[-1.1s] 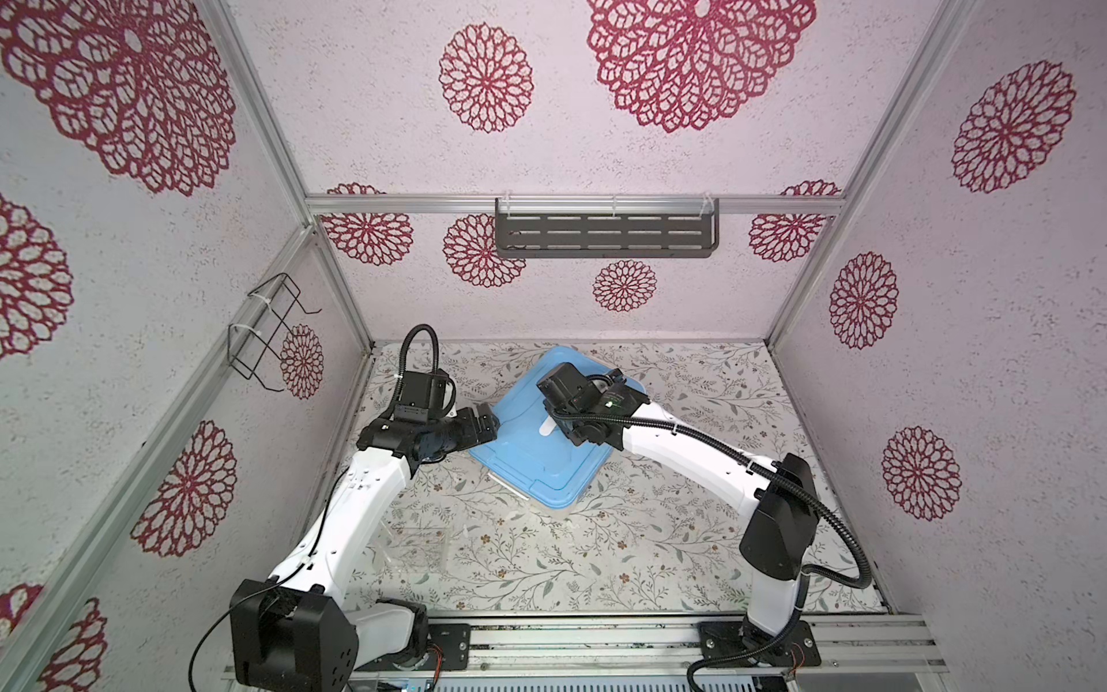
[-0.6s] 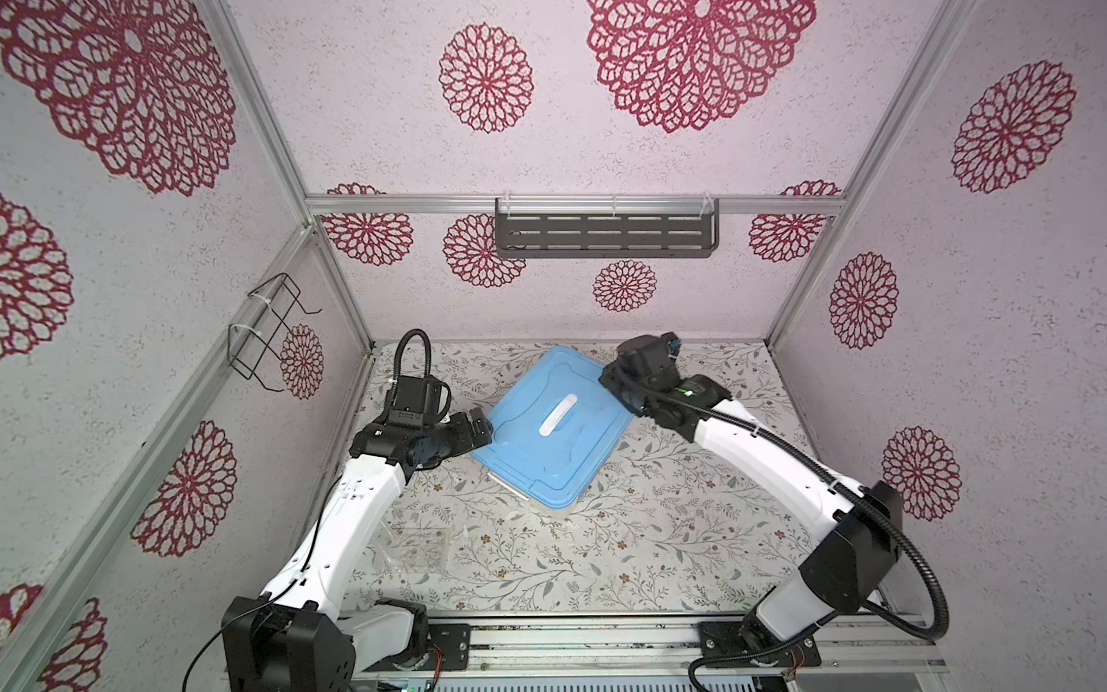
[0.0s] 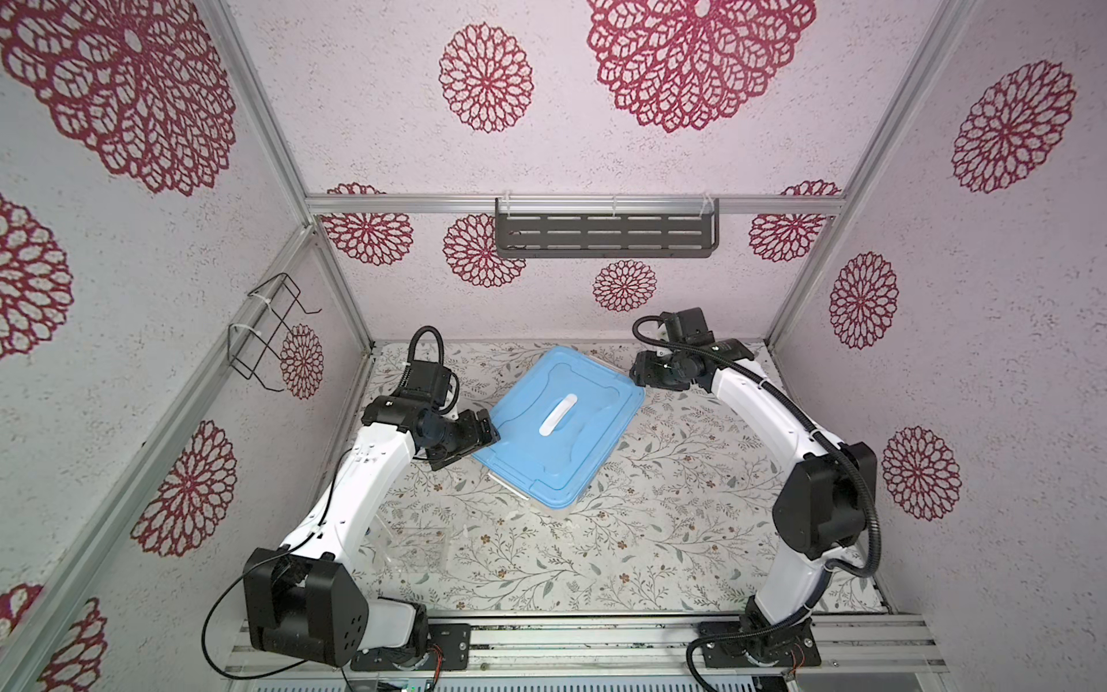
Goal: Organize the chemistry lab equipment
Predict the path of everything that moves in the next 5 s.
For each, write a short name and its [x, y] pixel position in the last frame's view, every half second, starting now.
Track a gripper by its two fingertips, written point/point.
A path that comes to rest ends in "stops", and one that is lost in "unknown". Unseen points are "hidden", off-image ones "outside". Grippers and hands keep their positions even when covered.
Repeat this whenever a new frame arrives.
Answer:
storage box with blue lid: [557, 427] [559, 426] [567, 426] [583, 427] stops
robot's left gripper: [461, 456]/[499, 437] [474, 442]/[509, 423] [479, 432]/[514, 416] [495, 414]/[530, 402] [507, 398]/[541, 388] [461, 385]/[500, 370] [479, 440]/[511, 419] [490, 445]/[519, 426] [490, 433]/[515, 418] [488, 433]/[514, 417] [493, 451]/[519, 426]
robot's right gripper: [630, 374]/[652, 377] [627, 386]/[648, 383] [635, 384]/[648, 382] [663, 414]/[677, 413] [670, 463]/[684, 466] [672, 407]/[695, 415] [656, 403]/[679, 420] [650, 400]/[664, 410] stops

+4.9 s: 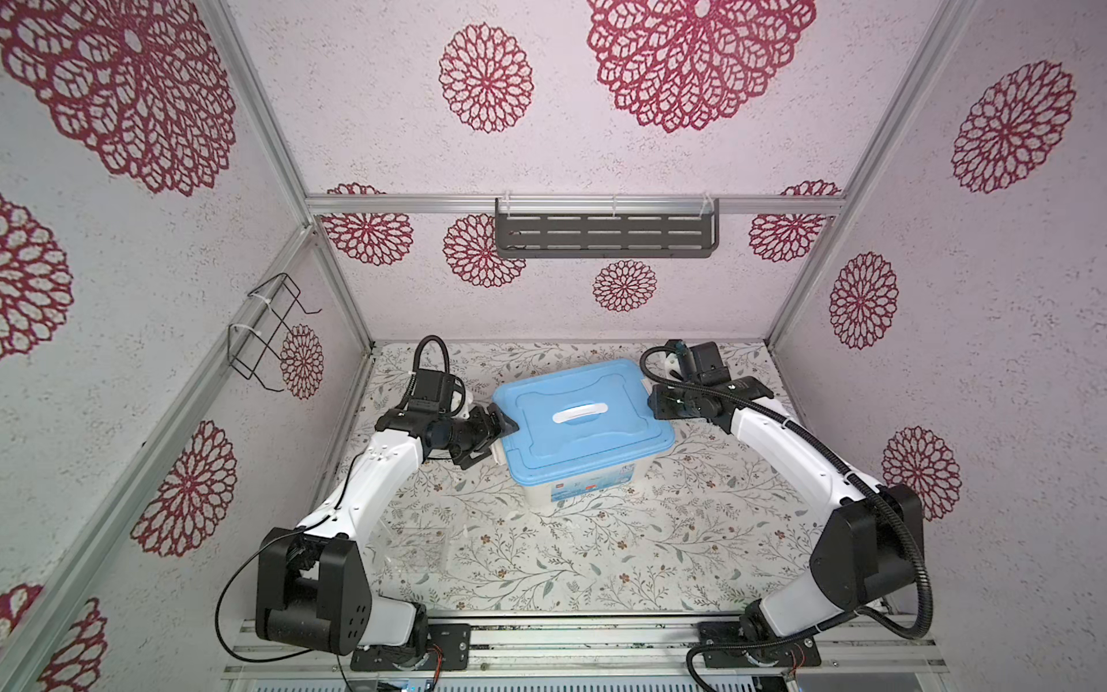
robot's left gripper: [491, 451]/[517, 427] [498, 450]/[521, 426] [497, 446]/[515, 427] [499, 427]/[520, 413] [500, 417]/[527, 401] [426, 381]/[468, 359] [398, 415]/[442, 398] [397, 427]/[443, 417] [407, 435]/[452, 431] [389, 433]/[433, 427] [385, 428]/[428, 420]
robot's right gripper: [648, 403]/[661, 403] [647, 403]/[661, 403] [647, 404]/[661, 403] [647, 404]/[661, 403] [642, 406]/[662, 405] [666, 368]/[714, 363] [712, 416]/[763, 420] [718, 456]/[766, 462] [715, 446]/[759, 451] [717, 434]/[761, 440] [718, 435]/[761, 441]

